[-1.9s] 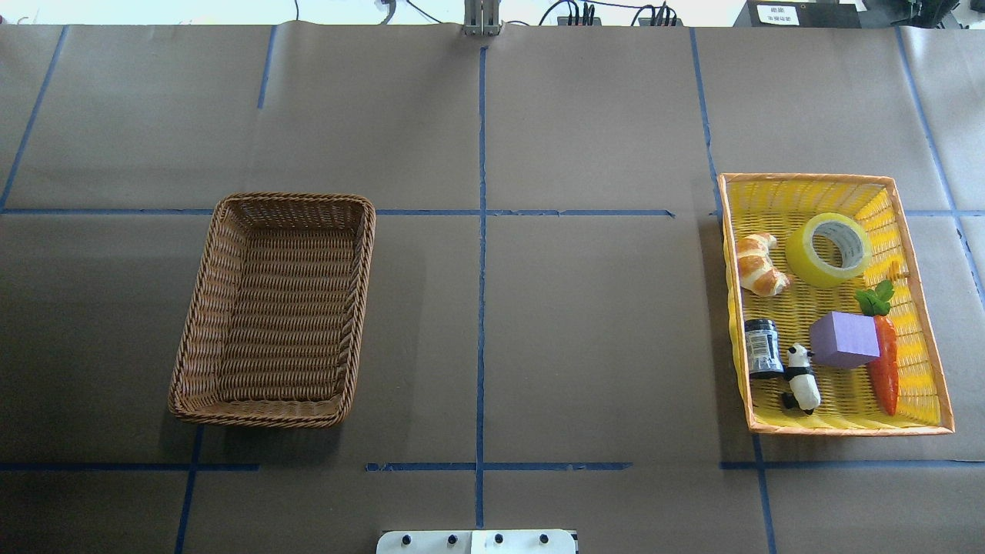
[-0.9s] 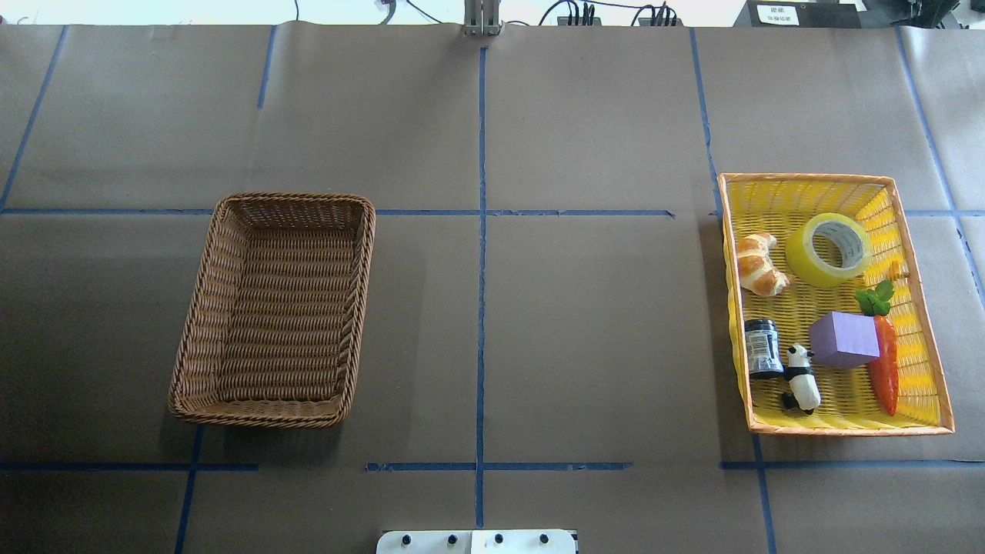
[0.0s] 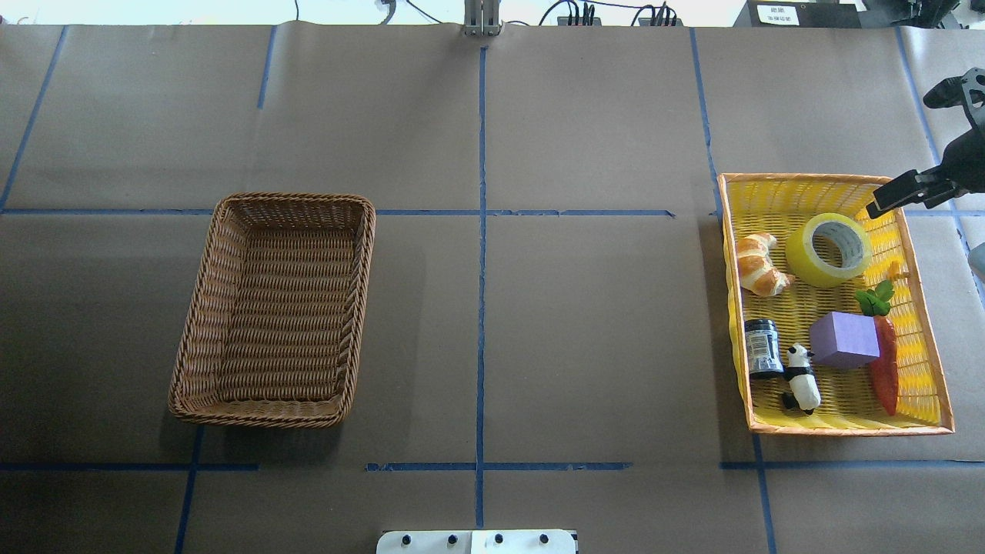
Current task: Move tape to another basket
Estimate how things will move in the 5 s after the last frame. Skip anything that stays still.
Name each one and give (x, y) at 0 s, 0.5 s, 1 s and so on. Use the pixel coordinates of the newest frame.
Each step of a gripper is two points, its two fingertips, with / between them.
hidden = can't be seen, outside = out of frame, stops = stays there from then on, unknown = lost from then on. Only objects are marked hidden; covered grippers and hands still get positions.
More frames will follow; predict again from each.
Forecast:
yellow tape roll: (828, 251) (828, 251) (828, 251) (828, 251) (830, 246) (841, 220) (853, 184) (835, 158) (769, 143) (714, 158) (677, 180)
robot's left gripper: outside outside outside outside outside outside outside outside outside/(37, 115) (135, 156)/(169, 115) (280, 208)/(309, 154)
robot's right gripper: (867, 215)/(918, 206) (846, 233)/(896, 221) (834, 244)/(881, 231) (818, 244)/(863, 233) (827, 244)/(847, 240) (856, 221)/(866, 219) (871, 189)/(881, 189) (838, 159)/(848, 160) (780, 153)/(789, 157) (708, 179)/(717, 183) (672, 202)/(680, 206)

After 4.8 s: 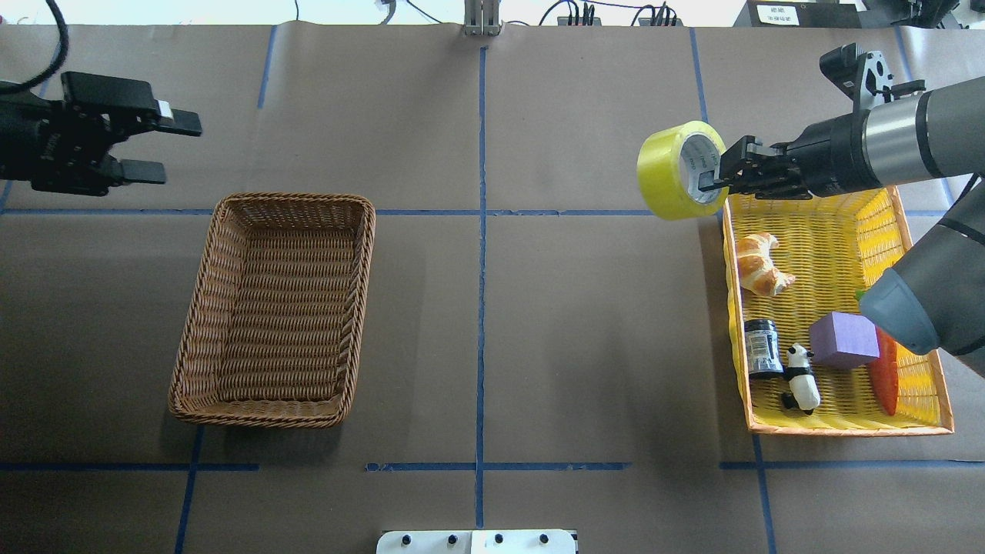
yellow tape roll: (683, 171) (665, 195) (638, 227) (606, 263) (597, 287) (572, 304) (540, 316) (515, 327) (508, 331) (504, 334) (502, 337)
robot's left gripper: (237, 200)/(269, 152) (308, 212)/(324, 142) (384, 265)/(384, 188) (445, 311)/(433, 230) (462, 320)/(446, 236) (470, 316)/(457, 233) (478, 302)/(462, 214) (483, 306)/(468, 217) (494, 329)/(482, 243) (513, 341)/(500, 253) (517, 343)/(503, 254)
robot's right gripper: (681, 193)/(690, 198) (665, 217)/(671, 220) (638, 225)/(640, 229) (596, 269)/(596, 271) (584, 297)/(584, 299) (540, 309)/(540, 312) (518, 322)/(519, 325) (510, 331)/(510, 334) (504, 336)/(505, 339) stops

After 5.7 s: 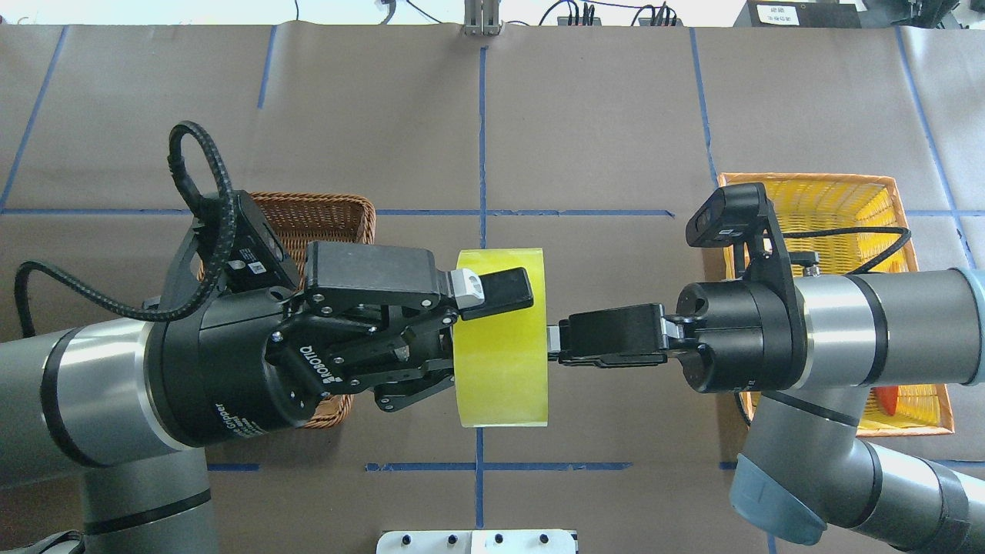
yellow tape roll: (502, 337) (503, 338) (504, 351) (505, 356) (499, 356) (488, 346) (476, 314) (460, 266) (428, 249) (353, 255) (284, 261)
robot's left gripper: (531, 326)/(526, 273) (536, 311)/(534, 290) (536, 312)/(534, 292) (535, 312)/(533, 293) (532, 312)/(530, 293) (521, 305)/(517, 284) (503, 269)/(500, 249) (486, 225)/(487, 208) (447, 219)/(457, 209) (381, 243)/(394, 239) (325, 265)/(339, 265)
robot's right gripper: (498, 341)/(500, 344) (499, 341)/(500, 344) (499, 341)/(502, 351) (512, 336)/(514, 352) (519, 339)/(521, 353) (554, 342)/(553, 354) (587, 313)/(589, 329) (631, 198)/(662, 235) (673, 158)/(722, 188) (712, 189)/(773, 194) (777, 193)/(841, 182)

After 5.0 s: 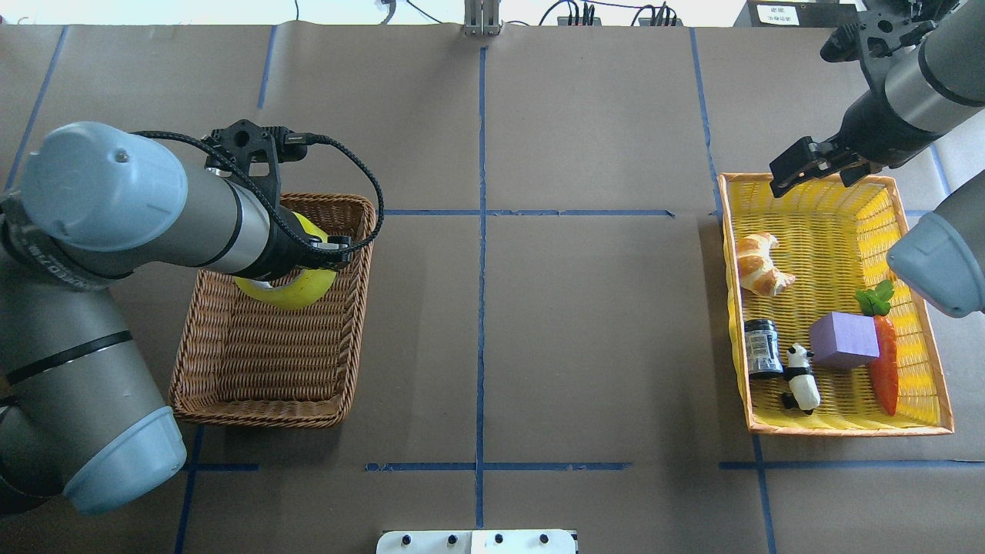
yellow tape roll: (285, 260) (279, 267) (277, 274) (290, 286) (297, 292) stops
robot's left gripper: (327, 264)/(341, 264) (311, 272)/(325, 273) (313, 279)/(326, 280) (306, 283)/(338, 286) (266, 260)/(326, 274) (111, 184)/(171, 208) outside outside outside outside outside
robot's right gripper: (772, 193)/(836, 183) (819, 189)/(882, 174) (823, 190)/(886, 174) (823, 190)/(887, 174) (835, 186)/(898, 170) (957, 185)/outside outside outside outside outside outside

